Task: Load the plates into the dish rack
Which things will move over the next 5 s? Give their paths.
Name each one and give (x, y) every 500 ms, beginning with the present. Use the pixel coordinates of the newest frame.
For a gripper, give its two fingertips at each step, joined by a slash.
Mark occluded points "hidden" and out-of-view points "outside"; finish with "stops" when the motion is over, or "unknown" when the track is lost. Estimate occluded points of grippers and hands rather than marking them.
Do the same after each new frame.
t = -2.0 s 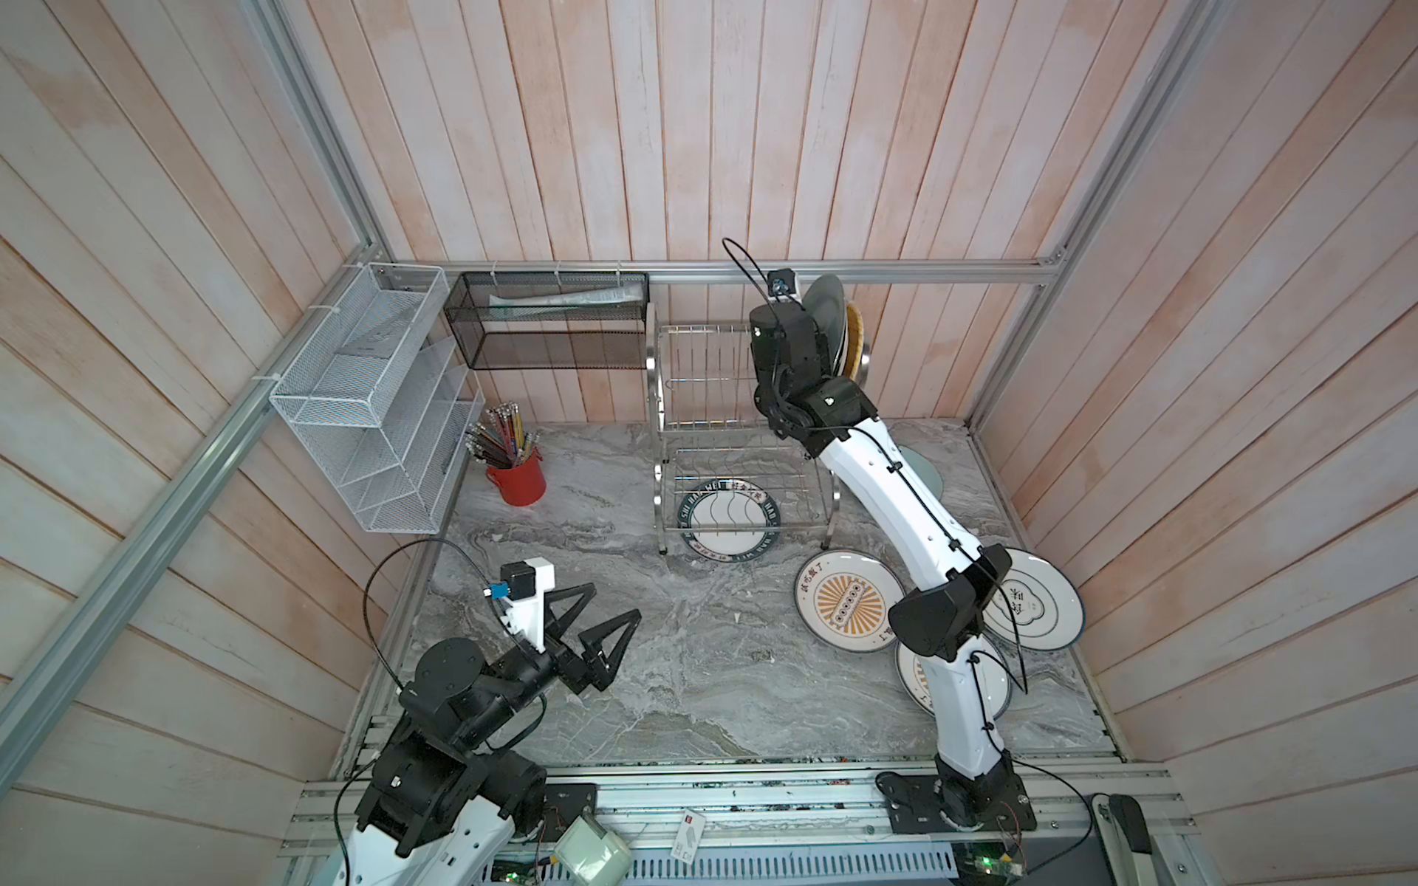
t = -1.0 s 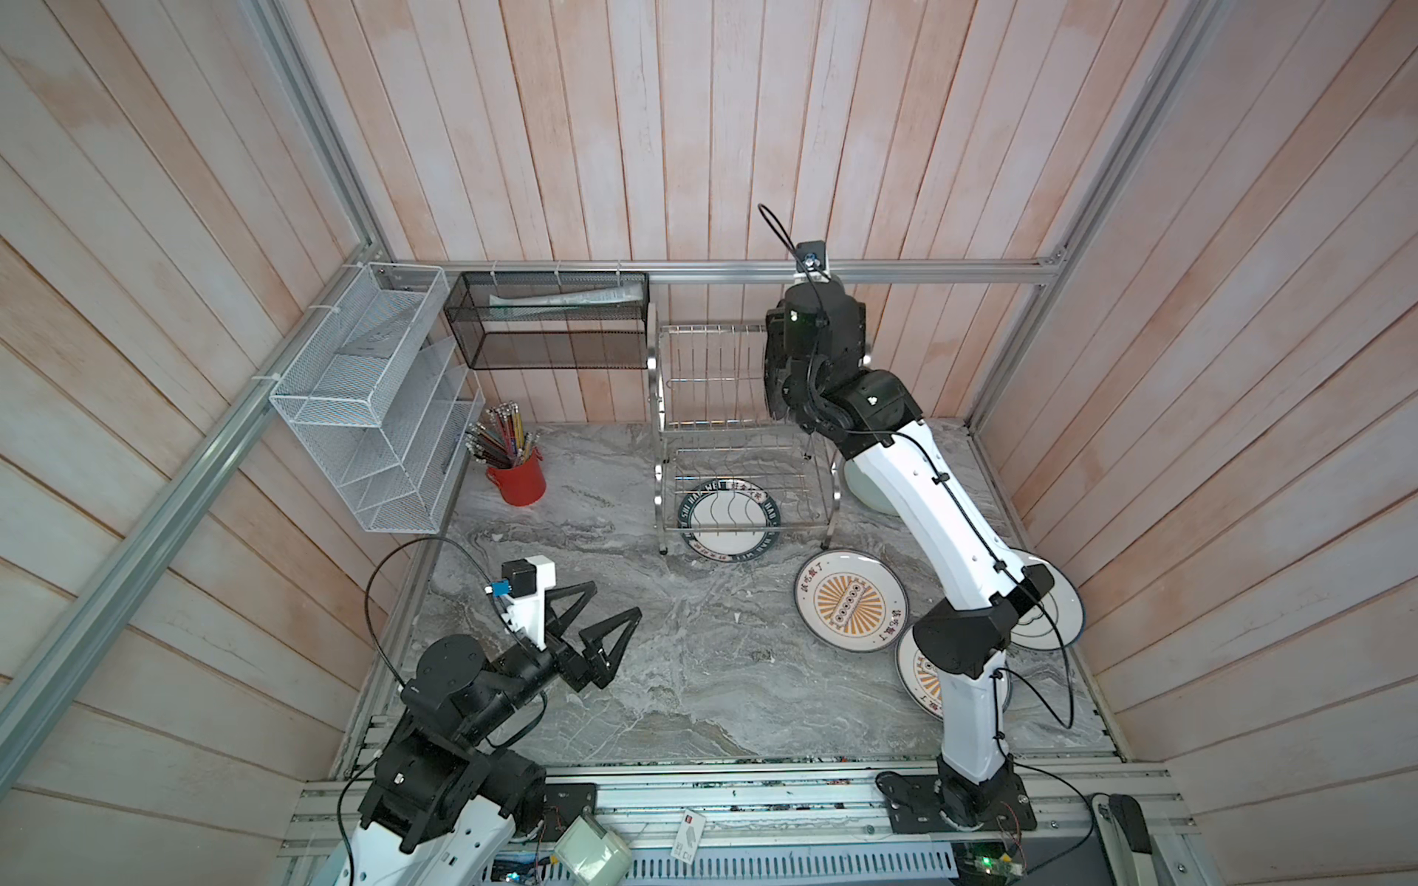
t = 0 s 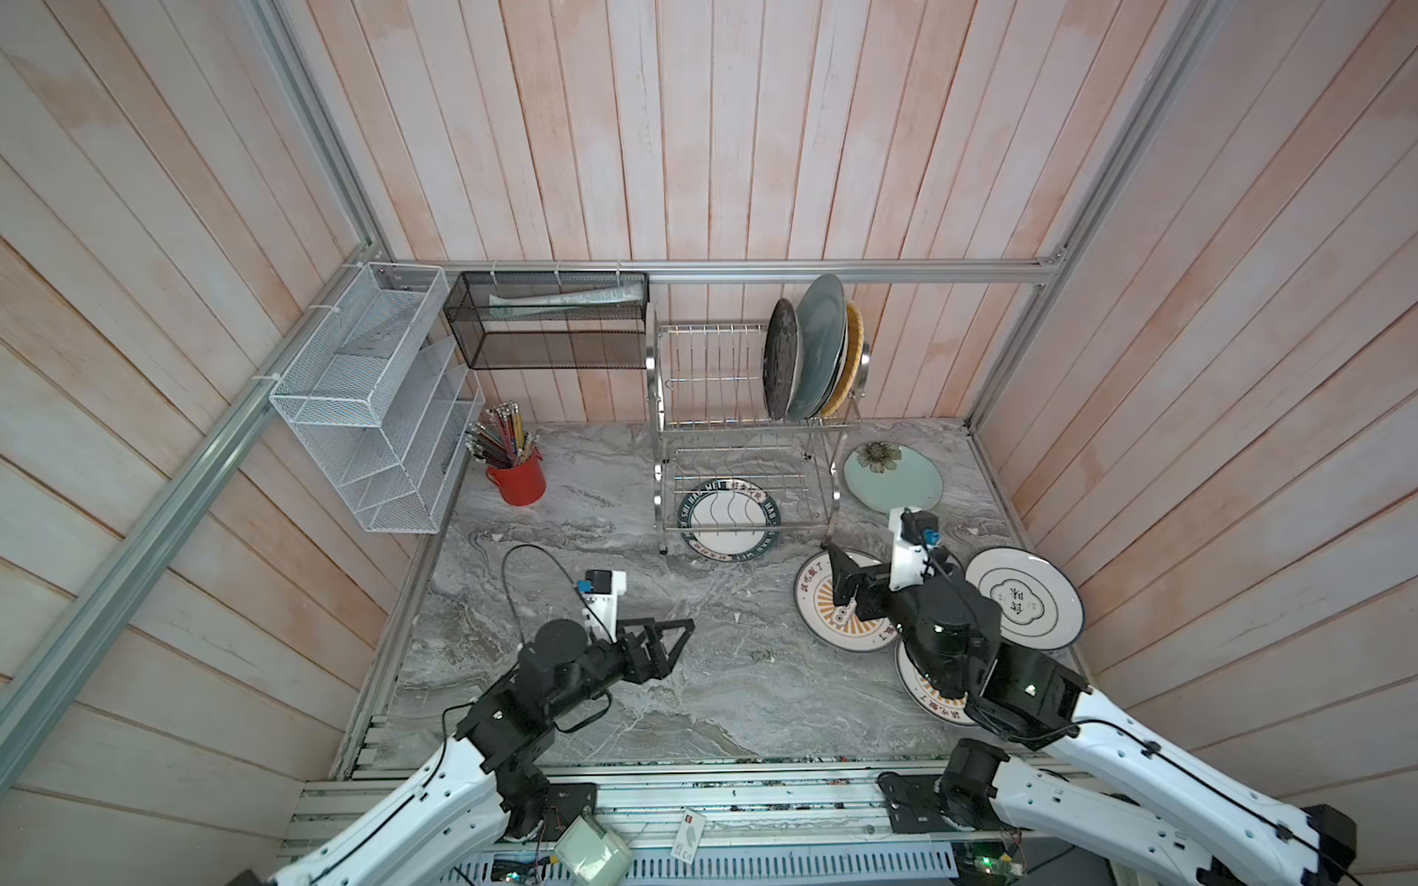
white plate with dark green lettered rim: (729, 518) (729, 518) (729, 518) (729, 518) (726, 529) (720, 547) (707, 569) (726, 595) (746, 598) (745, 596) (763, 535)
robot's left gripper: (654, 620)/(691, 623) (701, 611)/(731, 584) (714, 579)/(723, 557) (715, 560)/(718, 544) (714, 546)/(715, 542) (703, 592)/(703, 589) (670, 630)/(671, 627) (685, 622)/(687, 620) (702, 618)/(703, 618) (698, 602)/(700, 602) (643, 571)/(678, 575)
robot's right gripper: (831, 545)/(895, 535) (819, 590)/(872, 581) (815, 589)/(866, 580) (814, 588)/(865, 579) (815, 589)/(866, 580) (818, 587)/(869, 579) (815, 586)/(867, 579) (779, 575)/(813, 567) (781, 580)/(795, 578) (788, 571)/(791, 571) (811, 560)/(814, 559)

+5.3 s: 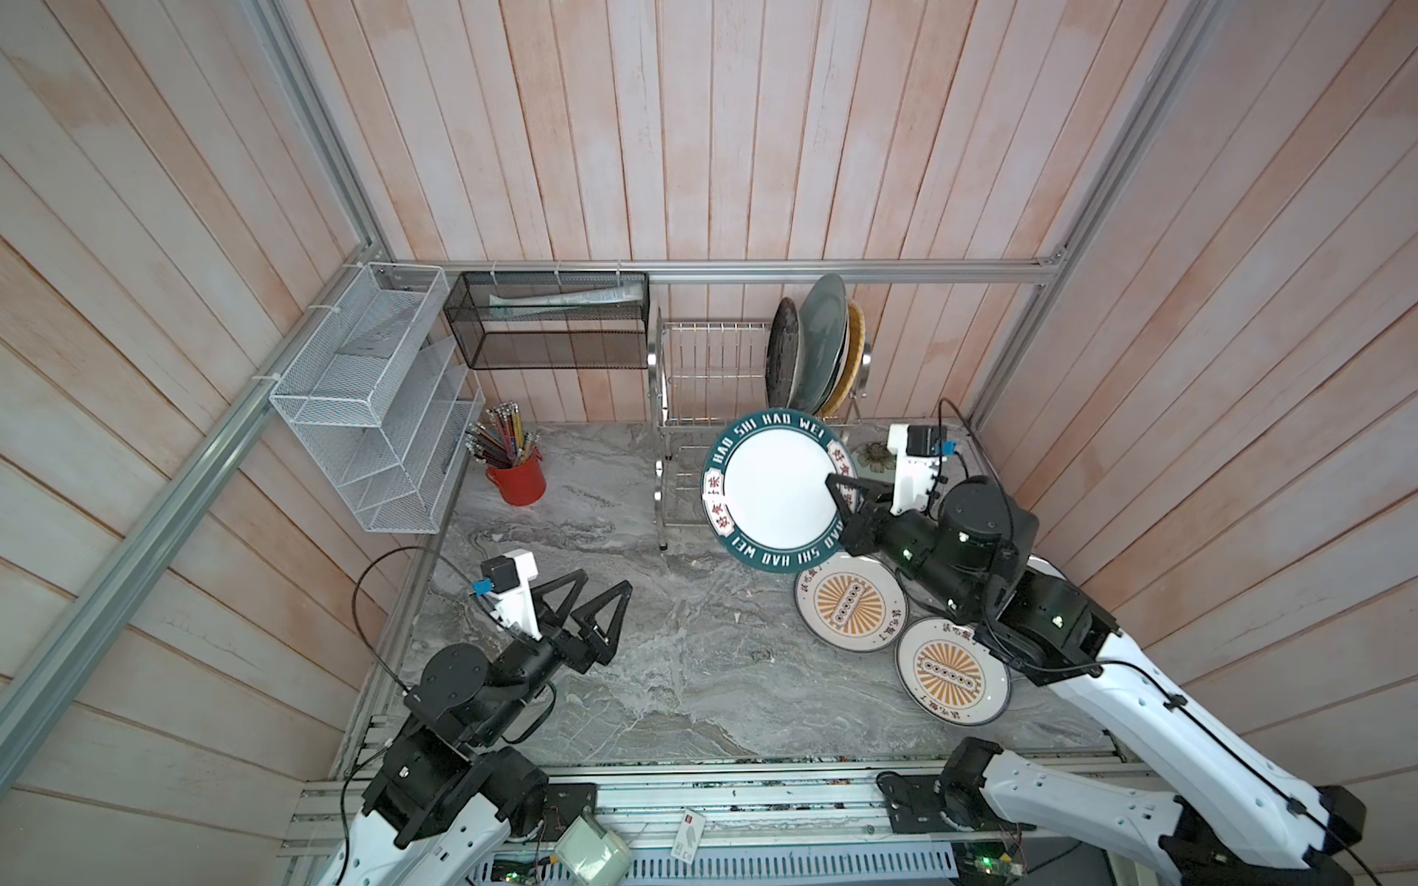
white plate with dark green lettered rim: (778, 490) hidden hidden hidden hidden hidden hidden hidden (773, 350) stops
robot's left gripper: (586, 573)/(630, 585) (613, 592)/(658, 613) (630, 603)/(666, 637) (617, 597)/(652, 637) (595, 586)/(635, 618) stops
robot's right gripper: (829, 477)/(833, 476) (823, 324)/(828, 325) (788, 294)/(793, 294) (784, 303)/(788, 302) (787, 310)/(791, 309) (778, 324)/(783, 323) (776, 330)/(781, 330) (762, 337)/(772, 337) (757, 339)/(776, 337) (764, 321)/(799, 319) (823, 339)/(890, 338)

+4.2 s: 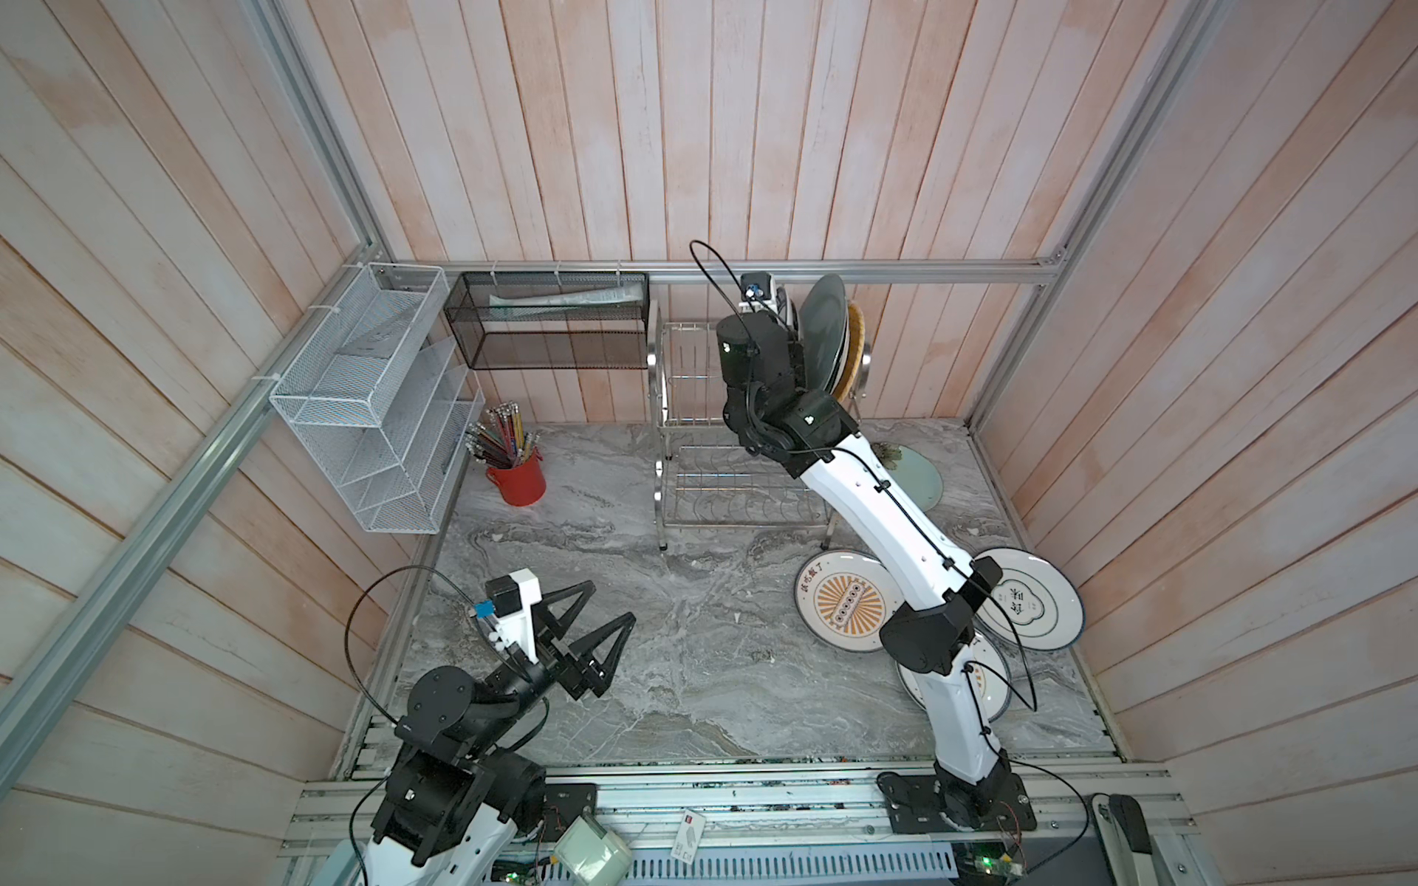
pale green flower plate: (893, 478) (893, 478) (893, 478) (893, 478) (893, 478) (893, 478) (893, 478) (889, 475) (893, 481) (926, 492) (928, 512)
robot's right gripper: (760, 331)/(786, 329) (769, 316)/(818, 313) (910, 371)/(977, 383) (941, 496)/(972, 530) (923, 500)/(938, 532) (917, 494)/(924, 520) (915, 487)/(918, 506) (912, 493)/(913, 500) (917, 504)/(917, 507) (953, 522)/(954, 525) (961, 543)/(962, 547)

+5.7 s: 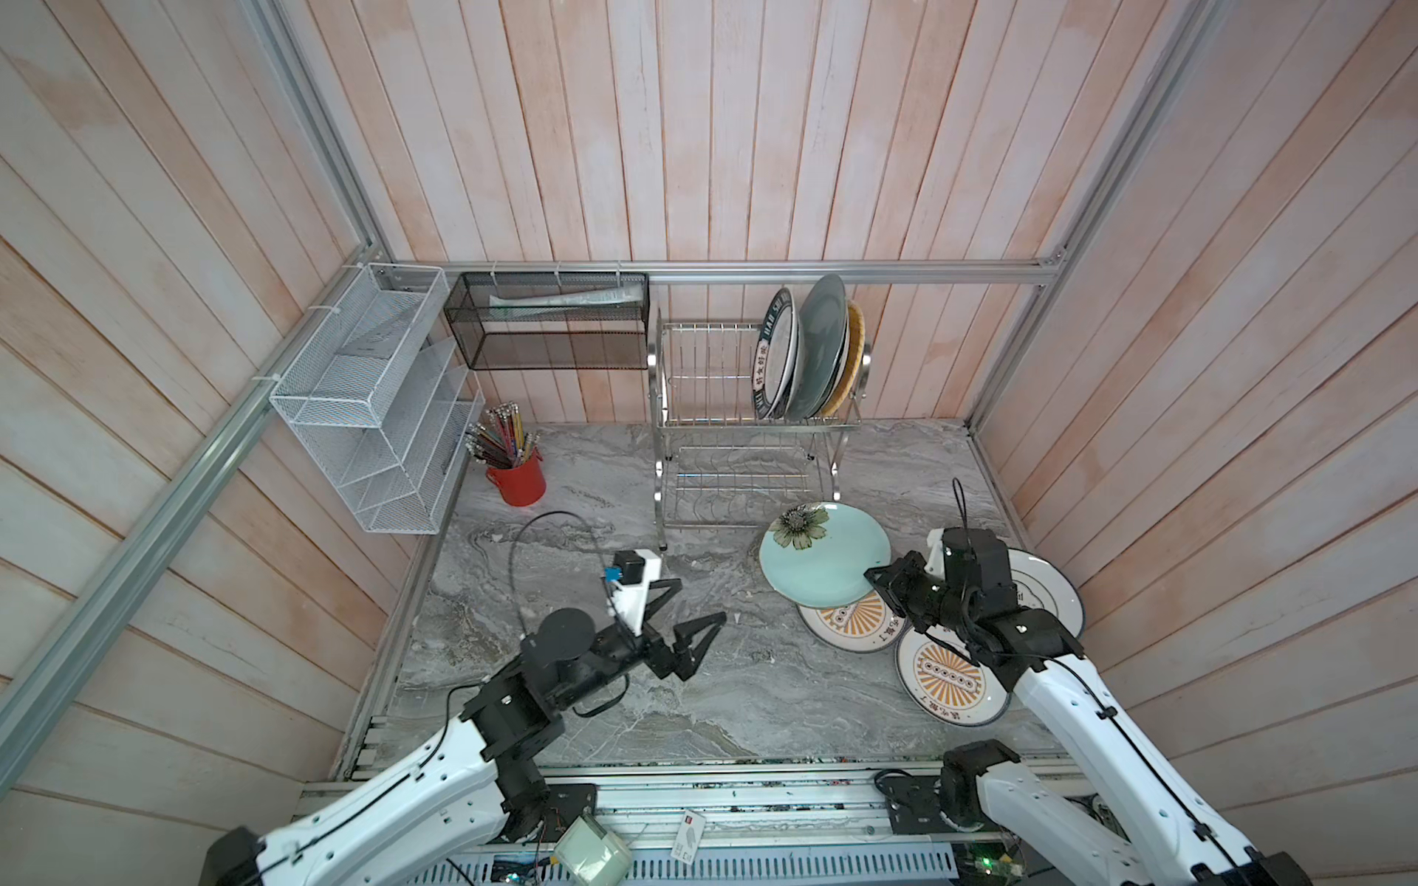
pale green flower plate: (824, 554) (815, 547) (811, 547) (803, 559) (792, 575) (771, 586) (744, 530) (724, 390) (730, 353) (735, 351) (741, 345)
robot's left gripper: (682, 582)/(725, 615) (786, 586)/(815, 648) (818, 585)/(828, 613) (837, 592)/(838, 595) (809, 610)/(811, 614) (770, 626)/(772, 630) (726, 566)/(731, 569) (719, 381)/(724, 382) (734, 327)/(738, 327) stops
robot's right gripper: (868, 571)/(870, 574) (857, 562)/(859, 565) (855, 566)/(857, 569) (861, 570)/(863, 574) (850, 518)/(875, 551) (854, 485)/(896, 501) (829, 537)/(867, 525) (808, 587)/(836, 558) (788, 599)/(815, 566) (771, 608)/(800, 574) (764, 610)/(793, 574)

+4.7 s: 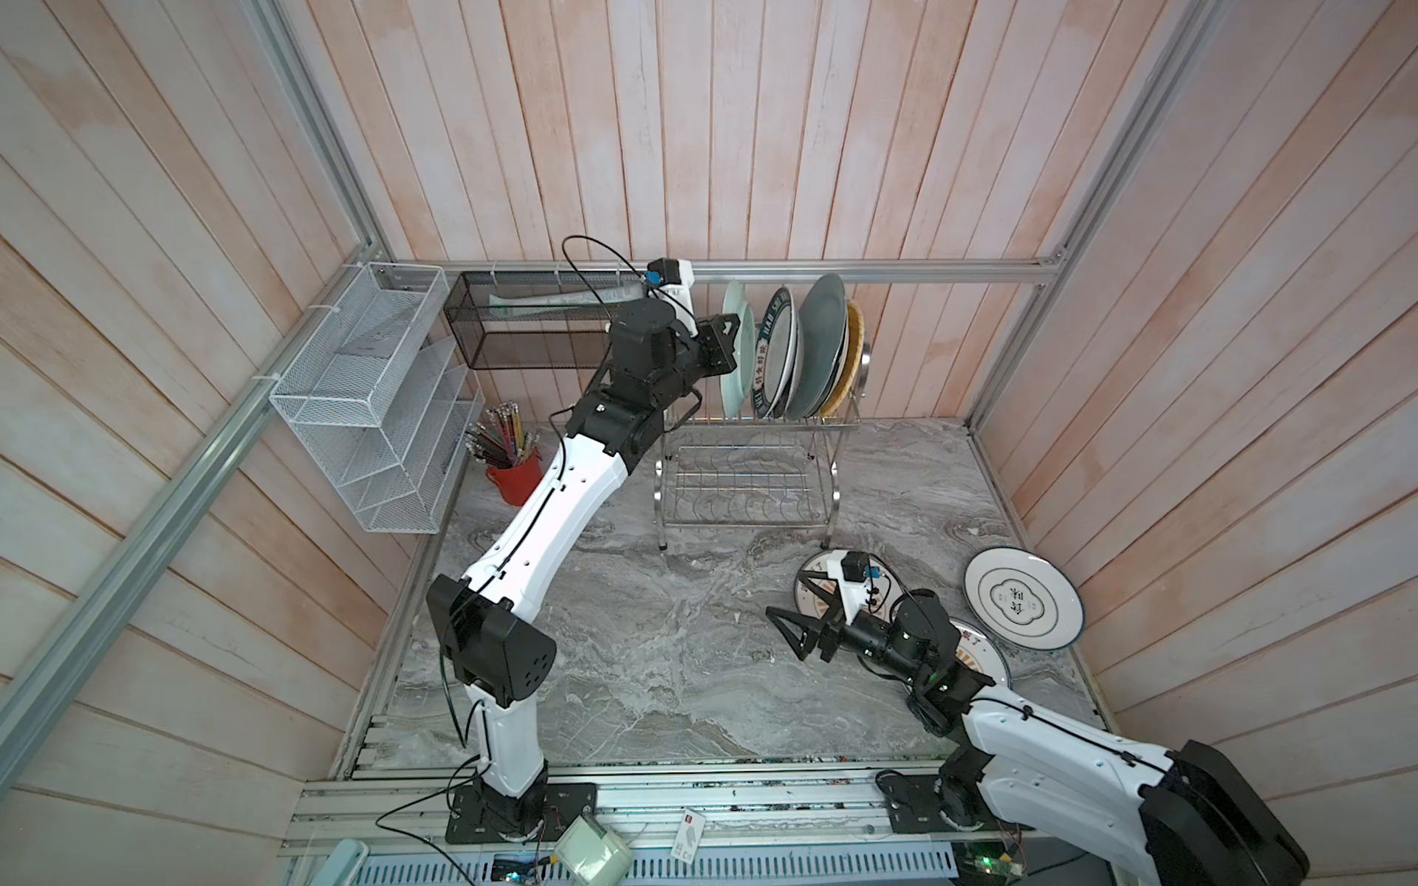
pale green flower plate: (736, 350) (745, 341) (751, 346) (751, 351) (752, 354) (765, 354) stops
robot's left gripper: (733, 318)/(736, 317) (747, 304)/(751, 303) (754, 312)/(758, 311) (753, 323)/(757, 322) (755, 324)/(758, 324) (757, 319)/(769, 319) (755, 315)/(769, 314) (661, 339)/(704, 338) (605, 494)/(656, 514) (651, 451)/(691, 465) (727, 383)/(758, 396)
robot's right gripper: (768, 610)/(797, 575) (761, 610)/(791, 574) (759, 609)/(789, 573) (756, 611)/(787, 574) (756, 610)/(787, 573) (755, 610)/(786, 574) (754, 611)/(786, 574) (768, 595)/(806, 563) (789, 583)/(830, 565) (806, 573)/(849, 569) (794, 571)/(833, 562)

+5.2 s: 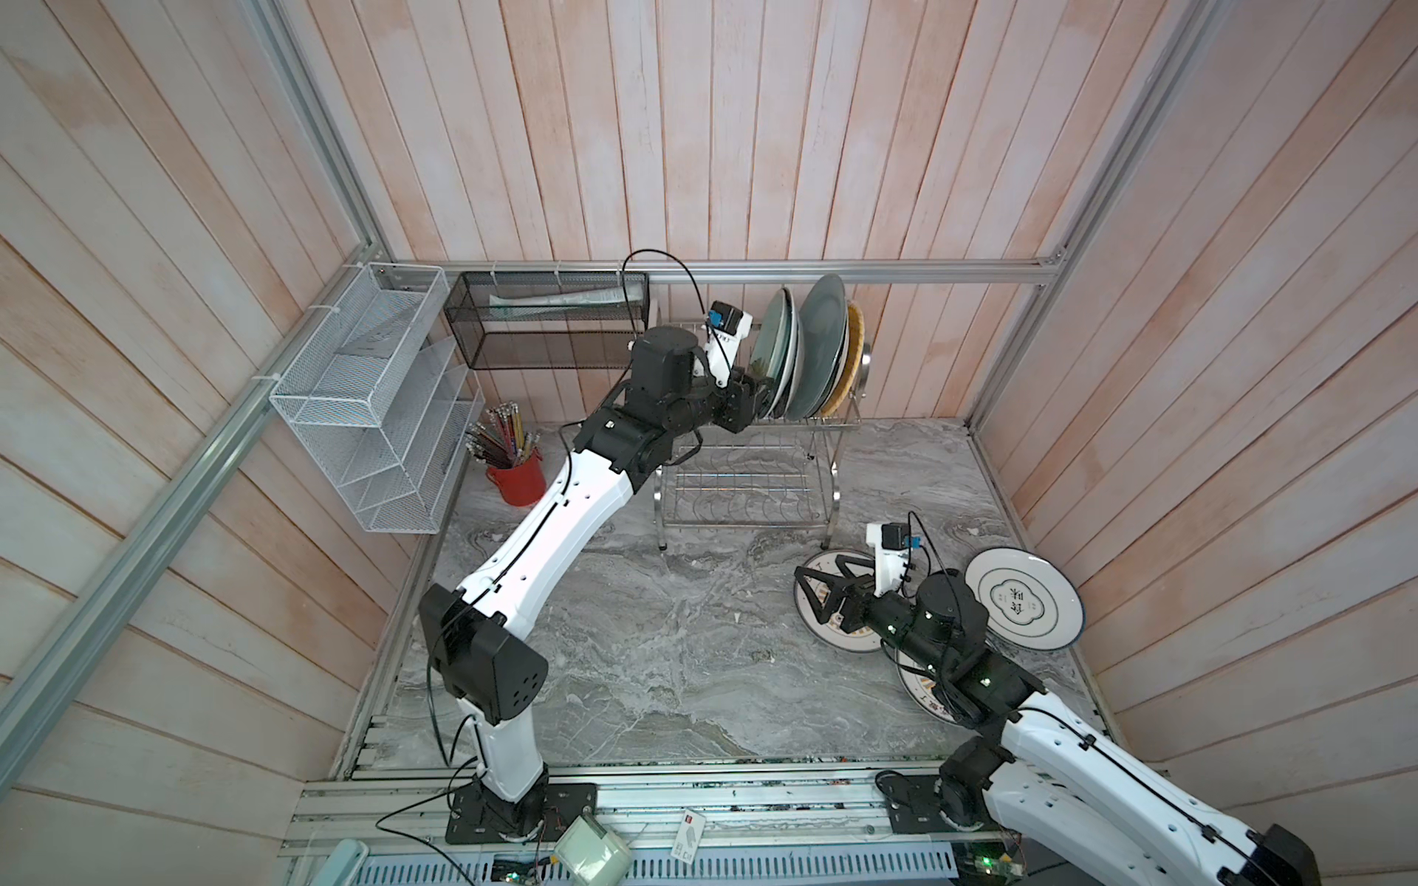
robot's left gripper: (746, 372)/(773, 383) (770, 364)/(782, 369) (766, 363)/(769, 365) (757, 363)/(760, 364) (761, 361)/(764, 362) (761, 357)/(765, 357) (766, 353)/(770, 354) (762, 345)/(776, 348) (742, 326)/(766, 330) (647, 496)/(697, 529) (632, 594)/(672, 630)
robot's right gripper: (798, 570)/(836, 559) (802, 573)/(839, 560) (802, 577)/(839, 564) (800, 578)/(838, 565) (799, 579)/(836, 567) (799, 579)/(836, 567) (799, 578)/(836, 567) (803, 576)/(839, 564) (808, 579)/(844, 568) (833, 576)/(876, 584) (883, 567)/(920, 593)

